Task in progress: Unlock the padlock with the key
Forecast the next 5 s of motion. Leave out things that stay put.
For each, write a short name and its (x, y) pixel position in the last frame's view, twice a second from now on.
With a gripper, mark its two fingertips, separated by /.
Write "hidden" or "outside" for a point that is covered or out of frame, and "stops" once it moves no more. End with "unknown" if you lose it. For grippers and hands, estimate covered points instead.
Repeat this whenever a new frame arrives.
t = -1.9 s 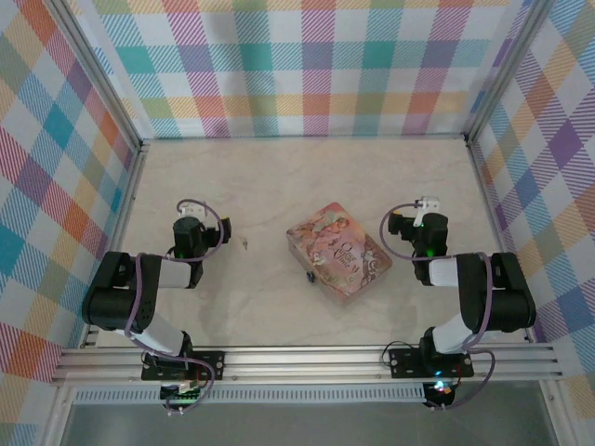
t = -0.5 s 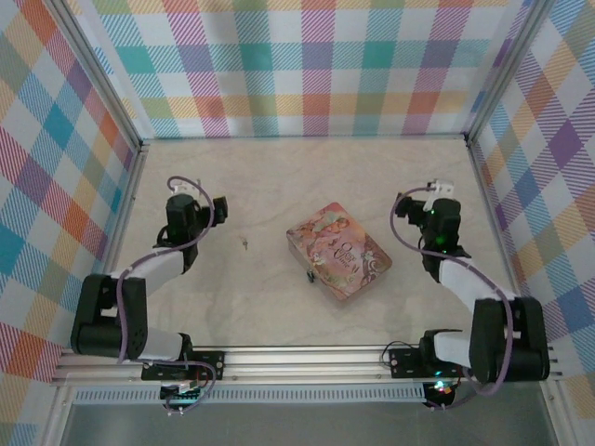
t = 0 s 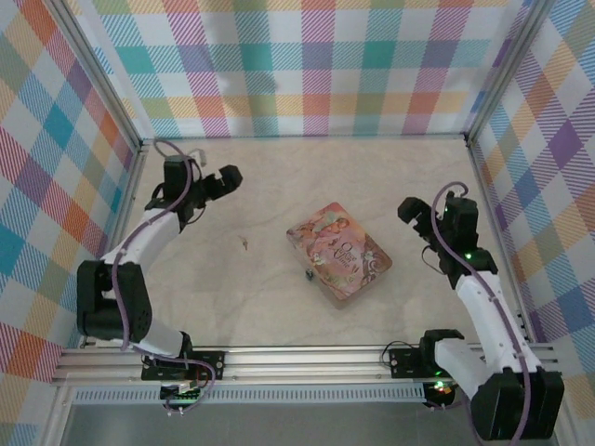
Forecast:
pink illustrated tin box: (338, 254) (338, 254) (338, 254) (327, 238) (317, 224) stops
small blue padlock: (310, 275) (310, 275) (310, 275) (312, 264) (315, 252) (318, 252) (318, 250) (320, 250) hidden hidden (317, 251)
robot's left gripper: (213, 187)/(238, 175) (289, 214)/(312, 213) (294, 230)/(314, 230) (278, 239)/(298, 238) (274, 235)/(294, 230) (276, 231)/(299, 225) (276, 228)/(300, 221) (255, 223)/(281, 216) (233, 239)/(252, 233) (239, 239)/(253, 235) (239, 241)/(246, 239)
robot's right gripper: (406, 205)/(431, 223) (380, 260)/(398, 281) (361, 257)/(378, 276) (351, 230)/(369, 244) (340, 202)/(357, 212) (340, 200)/(360, 211) (339, 195)/(359, 206) (346, 199)/(367, 210) (334, 228)/(351, 230) (318, 248)/(335, 247) (319, 249)/(336, 248)

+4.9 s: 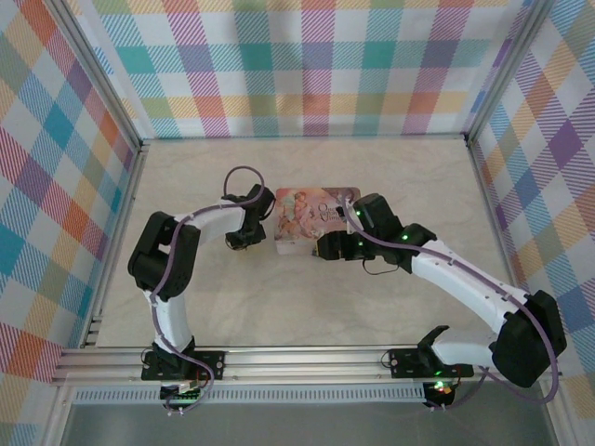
small silver key: (244, 242) hidden hidden (292, 199) (306, 205) (320, 212) (319, 212) stops
robot's left gripper: (238, 242)/(247, 239) (241, 238)/(241, 238) (249, 218)/(249, 218) (282, 195)/(282, 195) (307, 203)/(307, 203) (317, 210)/(317, 210) (317, 210)/(318, 210) (316, 212)/(316, 212) (313, 213)/(313, 213) (310, 209)/(310, 209) (310, 208)/(310, 209)
robot's right gripper: (319, 248)/(335, 247) (321, 248)/(338, 247) (320, 246)/(337, 245) (322, 230)/(334, 229) (324, 218)/(332, 218) (324, 203)/(330, 203) (319, 203)/(324, 204) (317, 206)/(320, 207) (315, 205)/(316, 206) (314, 205)/(318, 207) (316, 210)/(321, 212)

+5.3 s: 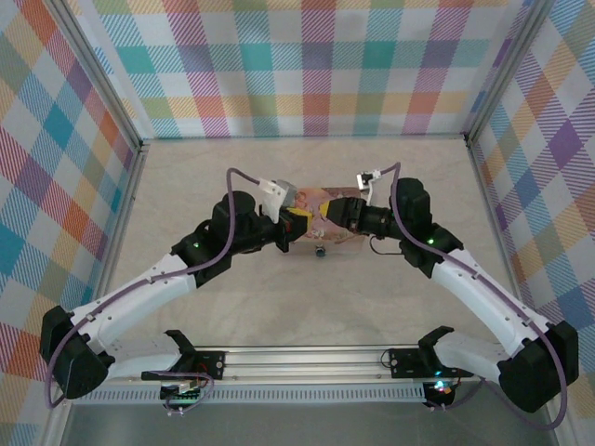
robot's left gripper: (311, 217)/(311, 217) (305, 220)/(305, 221) (305, 222)/(305, 222) (304, 222)/(304, 222) (285, 212)/(300, 229) (301, 213)/(304, 218) (308, 224)/(310, 227) (311, 222)/(312, 224) (316, 223)/(316, 223) stops
robot's right gripper: (322, 208)/(328, 211) (320, 203)/(327, 205) (306, 212)/(311, 214) (304, 211)/(304, 212) (313, 204)/(313, 204) (314, 211)/(315, 211) (314, 210)/(314, 210) (314, 211)/(314, 211) (314, 212)/(314, 212) (321, 211)/(323, 210) (319, 215)/(320, 214)

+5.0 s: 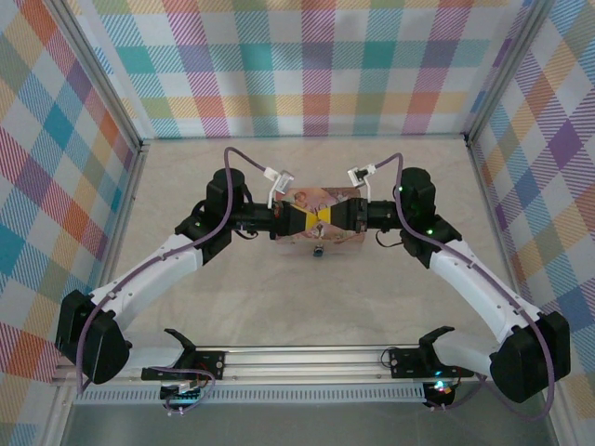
small silver key: (317, 215) (317, 215) (316, 219) (315, 222) (313, 216) (308, 207) (313, 203) (320, 204) stops
robot's left gripper: (317, 220)/(317, 220) (317, 219)/(317, 220) (311, 209)/(313, 211) (315, 212)/(315, 213) (314, 207)/(314, 207) (304, 199)/(304, 199) (315, 195)/(315, 195) (319, 196)/(319, 196) stops
robot's right gripper: (319, 215)/(320, 214) (319, 215)/(319, 215) (318, 221)/(318, 221) (317, 223)/(317, 223) (319, 216)/(322, 215) (336, 192)/(347, 195) (332, 199)/(337, 201) (326, 202)/(328, 203) stops

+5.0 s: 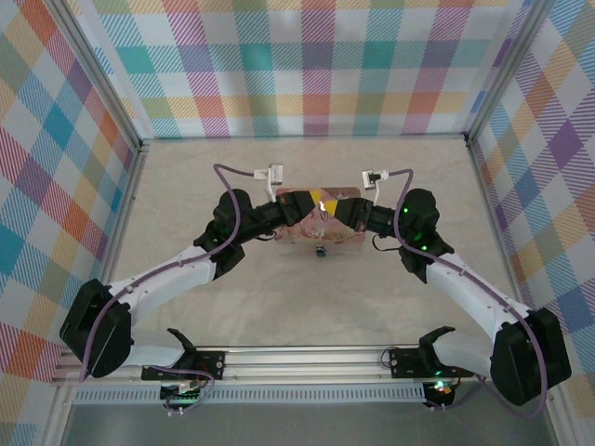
small silver key: (323, 205) (322, 205) (322, 205) (320, 205) (319, 206) (319, 206) (319, 207) (332, 202) (358, 192) hidden hidden
robot's left gripper: (320, 196)/(321, 195) (323, 196)/(323, 196) (322, 196)/(322, 196) (320, 195)/(320, 195) (319, 195)/(319, 195) (316, 195)/(316, 195) (314, 197)/(314, 197) (301, 201)/(313, 199) (252, 218)/(281, 209) (258, 213)/(285, 203) (271, 205)/(296, 194)
robot's right gripper: (325, 205)/(325, 205) (325, 204)/(326, 205) (323, 205)/(324, 205) (323, 205)/(324, 206) (321, 207)/(322, 207) (321, 206)/(321, 206) (323, 206)/(323, 206) (337, 205)/(337, 205) (375, 193)/(375, 193) (385, 196)/(385, 196) (365, 207)/(365, 207)

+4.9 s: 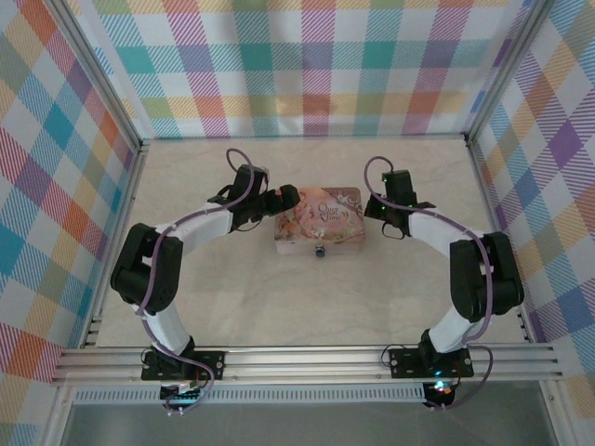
pink illustrated tin box: (319, 221) (306, 223) (301, 223) (302, 223) (302, 223) (304, 222) (304, 221) (306, 221) stops
small blue padlock: (320, 250) (302, 252) (292, 253) (295, 253) (292, 253) (295, 253) (301, 252) (303, 252) stops
robot's left gripper: (269, 208)/(294, 197) (269, 200)/(294, 189) (249, 197)/(275, 185) (254, 234)/(279, 228) (274, 258)/(300, 262) (287, 254)/(312, 262) (299, 253)/(320, 262) (302, 250)/(318, 256) (305, 251)/(320, 256) stops
robot's right gripper: (373, 204)/(373, 205) (356, 215)/(356, 215) (357, 228)/(357, 228) (362, 186)/(362, 186) (349, 189)/(349, 189) (346, 189)/(347, 189) (344, 189)/(344, 189) (346, 186)/(346, 186) (347, 186)/(347, 186) (345, 188)/(346, 188) (359, 184)/(360, 184)

